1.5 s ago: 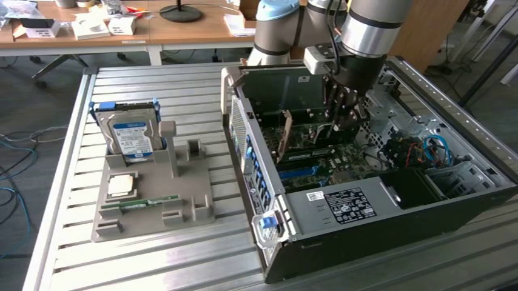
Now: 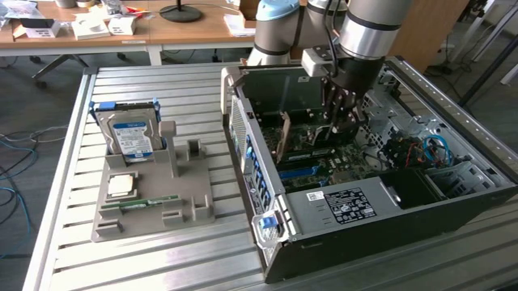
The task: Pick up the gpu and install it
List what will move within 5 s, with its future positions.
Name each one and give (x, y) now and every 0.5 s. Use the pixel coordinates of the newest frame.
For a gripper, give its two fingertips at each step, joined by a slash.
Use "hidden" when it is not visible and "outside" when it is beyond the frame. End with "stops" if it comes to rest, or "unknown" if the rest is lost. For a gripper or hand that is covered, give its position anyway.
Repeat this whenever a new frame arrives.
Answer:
graphics card with metal bracket: (317, 137) (317, 139) (316, 141) (316, 141) (315, 142) (315, 144) (315, 144) stops
black robot gripper: (331, 129)/(333, 133) (330, 131)/(333, 136) (330, 133)/(332, 138) (329, 133)/(332, 138) (329, 134)/(331, 139) (329, 136)/(331, 141) (329, 137)/(332, 142) (329, 138)/(331, 143) stops

